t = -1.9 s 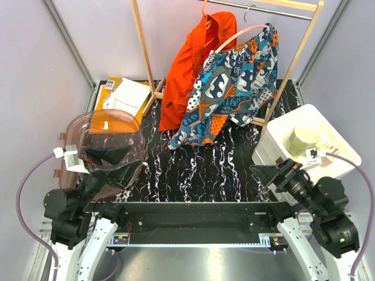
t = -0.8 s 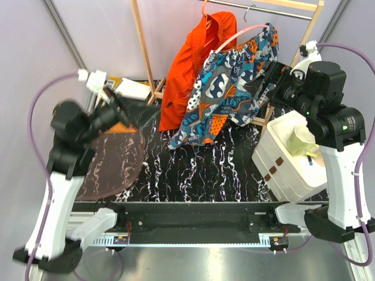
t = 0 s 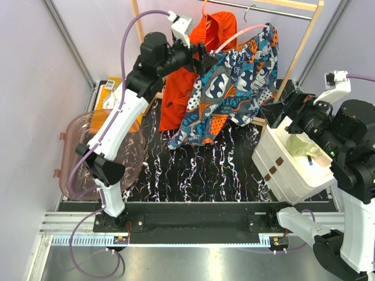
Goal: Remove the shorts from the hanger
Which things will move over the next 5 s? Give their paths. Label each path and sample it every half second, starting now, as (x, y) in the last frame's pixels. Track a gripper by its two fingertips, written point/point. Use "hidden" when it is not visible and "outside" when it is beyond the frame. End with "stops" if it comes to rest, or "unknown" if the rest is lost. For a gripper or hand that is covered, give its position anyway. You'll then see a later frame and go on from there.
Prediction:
blue patterned shorts: (229, 88) (229, 88) (232, 87) (240, 83) (228, 93) (197, 121) (183, 152) (184, 156) (183, 158) (184, 160) (186, 161)
pink hanger: (243, 40) (243, 40) (245, 40) (248, 35) (234, 50) (205, 81) (193, 114) (193, 119) (194, 120) (197, 121) (199, 123)
robot's left gripper: (200, 49)/(217, 59) (214, 53)/(222, 58) (221, 57)/(224, 59) (223, 55)/(225, 56) (213, 64)/(215, 66) (176, 99)/(179, 100) (166, 132)/(168, 133) (167, 135)/(169, 136) (169, 137)/(171, 137) (157, 130)/(171, 138) (163, 129)/(170, 131)
robot's right gripper: (261, 106)/(283, 108) (260, 114)/(282, 114) (262, 116)/(284, 116) (261, 118)/(283, 118) (257, 120)/(279, 119) (219, 124)/(236, 119) (191, 116)/(209, 108) (185, 101)/(200, 96) (187, 103)/(188, 103) (195, 103)/(195, 103) (198, 106)/(198, 106)

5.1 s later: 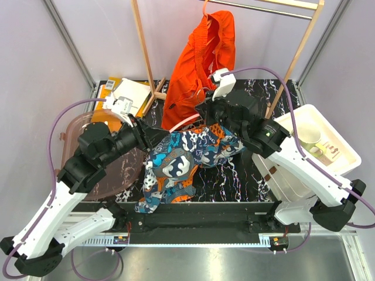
blue patterned shorts: (186, 162) (185, 161) (190, 160) (189, 166) (185, 162) (183, 157) (186, 162) (187, 162) (173, 146) (134, 122) (118, 152)
pink hanger: (199, 124) (195, 122) (191, 113) (174, 112) (199, 127) (213, 136) (209, 138) (210, 141) (210, 141) (206, 140) (204, 141)
robot's left gripper: (164, 129)/(169, 131) (157, 129)/(157, 129) (142, 139)/(142, 139) (157, 136)/(157, 136) (163, 110)/(163, 110) (195, 127)/(213, 131) (185, 150)/(204, 158) (189, 161)/(196, 163) (187, 146)/(187, 146) (114, 108)/(114, 108) (88, 125)/(113, 122)
robot's right gripper: (198, 106)/(198, 106) (205, 104)/(205, 104) (219, 97)/(219, 97) (181, 87)/(181, 87) (224, 93)/(224, 93) (234, 98)/(234, 98) (227, 102)/(227, 102) (230, 105)/(230, 105) (228, 106)/(228, 106) (223, 104)/(223, 104) (219, 105)/(219, 105)

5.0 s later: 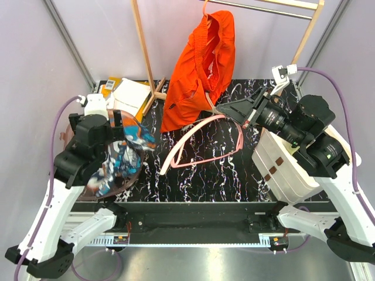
blue patterned shorts: (117, 153) (108, 162) stops
pink hanger: (204, 141) (196, 149) (206, 157) (208, 161) (208, 162) (208, 156) (207, 153) (209, 141) (216, 132) (220, 130) (222, 121)
robot's left gripper: (88, 127)/(115, 124) (119, 123)/(140, 128) (165, 144)/(173, 149) (189, 154)/(195, 160) (190, 151)/(196, 155) (202, 154)/(203, 154) (204, 154)/(204, 154) (206, 143)/(206, 143) (217, 126)/(217, 126) (221, 124)/(221, 124) (207, 127)/(212, 124)
robot's right gripper: (219, 106)/(219, 106) (200, 114)/(200, 114) (200, 132)/(200, 132) (196, 137)/(196, 137) (198, 138)/(198, 138) (196, 134)/(196, 134) (194, 139)/(207, 130) (211, 150)/(224, 146) (201, 160)/(211, 156) (200, 158)/(202, 157) (202, 157)/(203, 157)

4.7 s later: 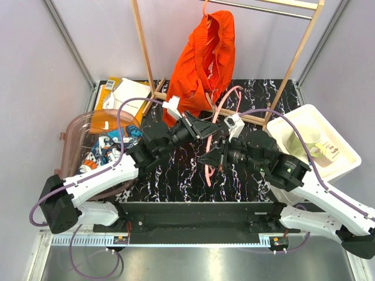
pink hanger: (221, 130) (222, 112) (232, 85) (245, 64) (260, 58) (269, 60) (273, 63) (279, 67) (291, 71) (294, 70) (288, 67)
robot's left gripper: (219, 126)/(220, 125) (184, 126)/(191, 126) (159, 144)/(167, 146) (158, 145)/(166, 147) (158, 145)/(166, 147) (159, 145)/(167, 147) (159, 145)/(167, 147) (162, 144)/(169, 146) (167, 145)/(177, 147) (169, 146)/(179, 148) (165, 144)/(176, 147)
robot's right gripper: (201, 158)/(201, 158) (199, 147)/(199, 147) (205, 105)/(205, 105) (225, 80)/(225, 80) (242, 70)/(242, 70) (250, 69)/(250, 69) (257, 71)/(256, 72) (257, 80)/(262, 92) (275, 94)/(294, 104) (277, 93)/(301, 100) (277, 91)/(300, 99)

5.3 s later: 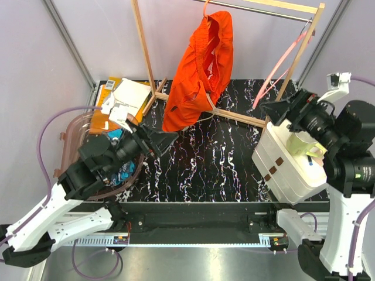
pink hanger: (284, 66) (287, 60) (286, 61) (286, 64) (289, 66) (292, 67) (294, 67) (293, 67) stops
orange shorts: (199, 74) (199, 74) (199, 74) (199, 74) (199, 74) (197, 77) (199, 78) (201, 73) (203, 69) (210, 64) (215, 63)
orange hanger: (210, 37) (210, 37) (210, 37) (209, 37) (208, 36) (206, 39) (210, 39) (210, 34) (212, 31) (217, 29) (220, 30)
robot's left gripper: (163, 130)/(178, 133) (158, 81)/(178, 81) (178, 66)/(192, 68) (185, 61)/(192, 62) (191, 61)/(193, 62) (188, 57)/(190, 57) (185, 55)/(201, 59) (189, 40)/(208, 43) (200, 45)/(201, 45) (206, 45)/(207, 46) (210, 42)/(211, 43)
robot's right gripper: (262, 104)/(280, 108) (244, 117)/(254, 118) (229, 138)/(241, 139) (221, 145)/(234, 145) stops

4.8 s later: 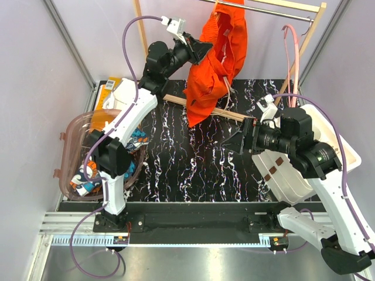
pink hanger: (292, 64) (289, 65) (288, 64) (286, 63) (284, 64) (285, 66) (287, 67) (291, 67) stops
orange shorts: (216, 61) (211, 67) (196, 105) (183, 138) (183, 146) (183, 148) (182, 151) (183, 166) (190, 158) (193, 152) (193, 148)
orange hanger: (221, 26) (216, 38) (203, 78) (194, 112) (194, 120) (193, 123) (193, 126) (199, 135) (209, 133) (213, 129) (214, 129)
robot's left gripper: (209, 42)/(210, 43) (204, 54)/(205, 55) (185, 97)/(185, 97) (181, 129)/(181, 129) (180, 135)/(180, 135) (180, 138)/(180, 138) (179, 139)/(179, 140) (148, 125)/(159, 133) (186, 138)/(199, 148) (182, 126)/(205, 132) (185, 120)/(187, 120)
robot's right gripper: (222, 145)/(236, 144) (221, 144)/(236, 142) (205, 143)/(221, 138) (193, 113)/(207, 108) (177, 112)/(190, 106) (169, 108)/(182, 100) (172, 103)/(174, 102) (184, 108)/(185, 108) (204, 94)/(205, 94) (208, 99)/(209, 100) (209, 101)/(210, 102)

